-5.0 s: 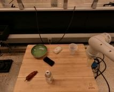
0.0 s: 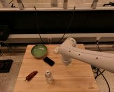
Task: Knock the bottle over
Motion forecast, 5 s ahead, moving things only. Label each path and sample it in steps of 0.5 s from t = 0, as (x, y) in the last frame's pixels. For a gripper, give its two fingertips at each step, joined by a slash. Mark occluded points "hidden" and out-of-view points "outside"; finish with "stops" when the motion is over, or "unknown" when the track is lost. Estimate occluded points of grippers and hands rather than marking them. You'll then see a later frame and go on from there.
robot's right gripper: (67, 70)/(63, 63) (64, 67)/(63, 66) (62, 68)/(62, 67) (61, 69)/(61, 68) (57, 70)/(57, 69) (54, 70)/(53, 70) (52, 71)/(51, 70) (51, 71)/(50, 70) (50, 71)/(49, 70) (49, 70)/(49, 70) (49, 70)/(49, 69)

